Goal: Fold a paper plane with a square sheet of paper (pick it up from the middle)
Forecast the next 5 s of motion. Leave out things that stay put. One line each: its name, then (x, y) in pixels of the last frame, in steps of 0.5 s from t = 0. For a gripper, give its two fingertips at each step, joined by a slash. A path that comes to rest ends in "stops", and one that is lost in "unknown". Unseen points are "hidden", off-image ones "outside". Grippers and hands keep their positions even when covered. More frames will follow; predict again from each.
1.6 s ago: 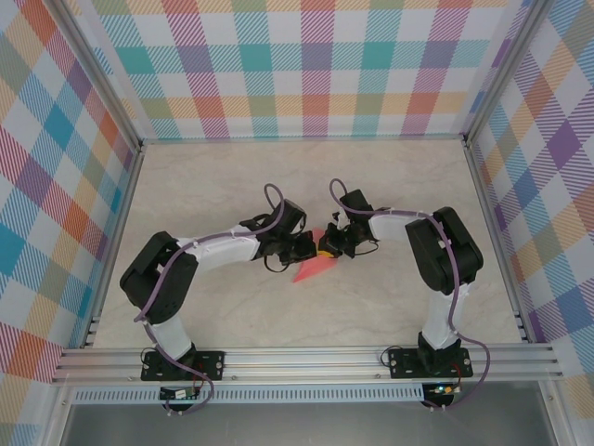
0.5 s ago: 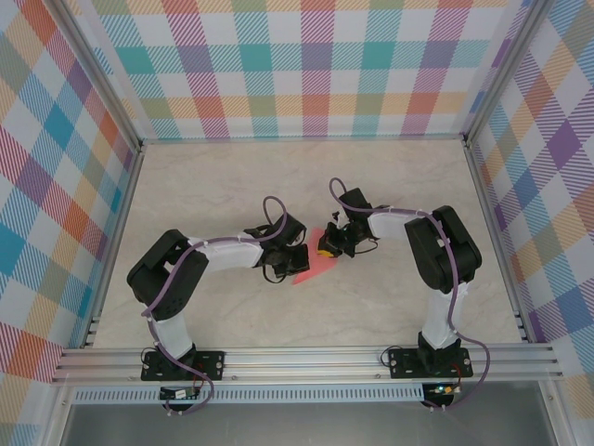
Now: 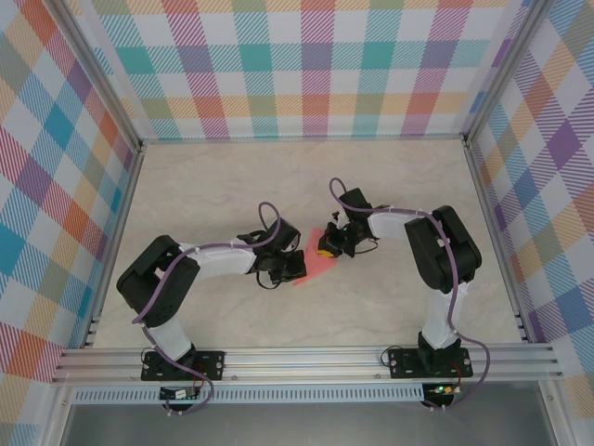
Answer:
robot's left gripper: (304, 275)/(304, 275) (302, 276)/(302, 276) (300, 278)/(300, 278) (296, 282)/(296, 282) (289, 287)/(289, 287) (303, 272)/(303, 272) (298, 279)/(298, 279) stops
robot's right gripper: (320, 252)/(320, 252) (319, 253)/(319, 253) (319, 253)/(319, 253) (319, 253)/(319, 253) (319, 253)/(319, 253) (319, 253)/(319, 253) (319, 252)/(319, 252) (309, 251)/(309, 251) (302, 265)/(302, 265) (304, 271)/(304, 271) (306, 269)/(306, 269)

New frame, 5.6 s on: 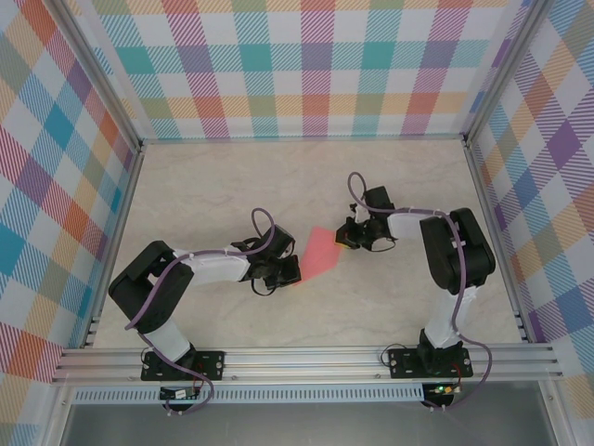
pink paper: (318, 253) (318, 253) (318, 254) (318, 254) (318, 254) (318, 254) (316, 255) (314, 256) (314, 256) (313, 253) (306, 222)
robot's left gripper: (297, 280)/(297, 280) (296, 280)/(296, 280) (296, 281)/(296, 281) (296, 281)/(296, 281) (295, 282)/(295, 282) (295, 282)/(295, 282) (291, 279)/(295, 279) (267, 259)/(290, 253) (251, 262)/(280, 251) (253, 263)/(280, 248) (273, 246)/(289, 228)
robot's right gripper: (336, 241)/(336, 241) (311, 255)/(311, 255) (301, 270)/(301, 270) (300, 272)/(300, 272) (306, 268)/(306, 268) (340, 236)/(340, 236) (339, 229)/(348, 235) (320, 242)/(330, 251) (313, 249)/(321, 256) (308, 253)/(309, 254) (305, 214)/(305, 215)

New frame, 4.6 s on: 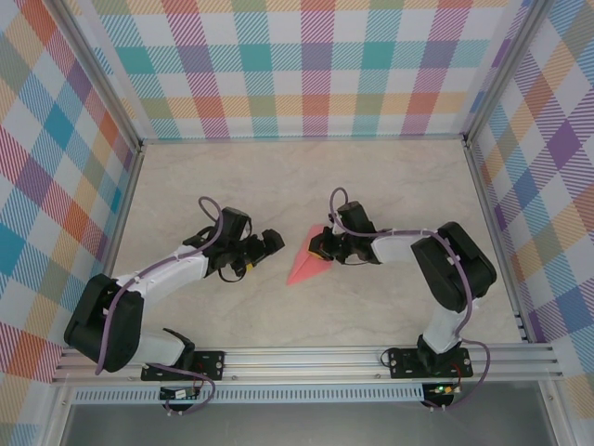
pink paper: (313, 253) (303, 211) (299, 211) (292, 214) (283, 220) (273, 229) (262, 237) (259, 240) (262, 240) (279, 250) (286, 255)
robot's left gripper: (256, 262)/(280, 246) (280, 239)/(292, 221) (287, 225)/(291, 218) (286, 223)/(286, 222) (248, 222)/(248, 222) (255, 238)/(257, 239) (280, 231)/(301, 227) (209, 232)/(234, 214) (195, 246)/(221, 225) (200, 246)/(226, 226) (213, 258)/(237, 238)
robot's right gripper: (308, 249)/(308, 250) (301, 208)/(301, 209) (296, 209)/(296, 210) (296, 208)/(301, 217) (322, 210)/(341, 222) (337, 223)/(359, 234) (329, 231)/(350, 241) (260, 253)/(276, 255) (251, 254)/(268, 255) (278, 273)/(293, 266) (277, 255)/(292, 253)

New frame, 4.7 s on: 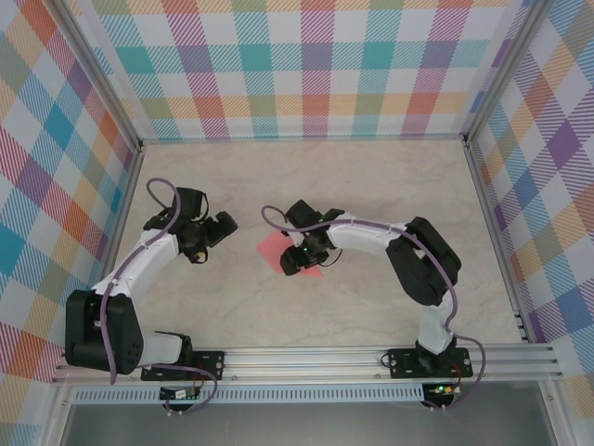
robot's left gripper: (205, 249)/(230, 229) (218, 259)/(241, 239) (237, 264)/(257, 246) (261, 271)/(276, 257) (273, 269)/(282, 260) (280, 265)/(287, 258) (287, 257)/(287, 257) stops
robot's right gripper: (287, 271)/(302, 264) (279, 259)/(294, 259) (287, 257)/(301, 259) (293, 253)/(304, 258) (296, 249)/(305, 256) (296, 248)/(305, 256) (300, 241)/(314, 246) (296, 264)/(308, 248) (290, 271)/(298, 253) (291, 261)/(296, 251) (292, 258)/(294, 252)

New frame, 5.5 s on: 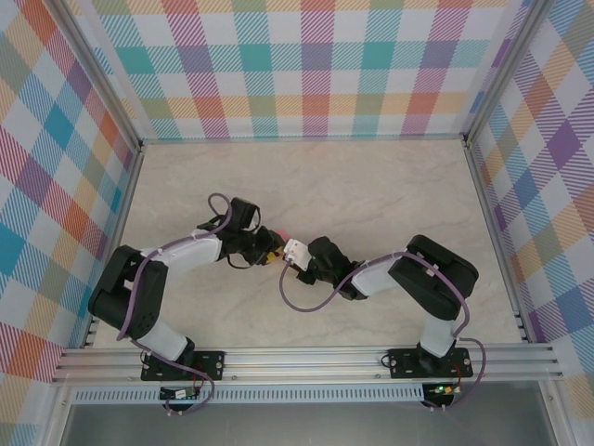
robot's left gripper: (278, 254)/(283, 247) (256, 247)/(262, 238) (273, 257)/(277, 252) (275, 253)/(278, 249) (274, 253)/(277, 249) (275, 256)/(276, 254) (275, 255)/(277, 254) (275, 255)/(277, 254) (276, 255)/(277, 254) (275, 255)/(277, 254) (277, 251)/(280, 248)
robot's right gripper: (292, 259)/(293, 257) (291, 261)/(293, 259) (287, 260)/(290, 259) (284, 261)/(285, 261) (282, 262)/(283, 263) (282, 264)/(283, 264) (281, 264)/(284, 264) (284, 264)/(289, 263) (288, 265)/(294, 263) (292, 268)/(294, 267) (293, 270)/(294, 270)

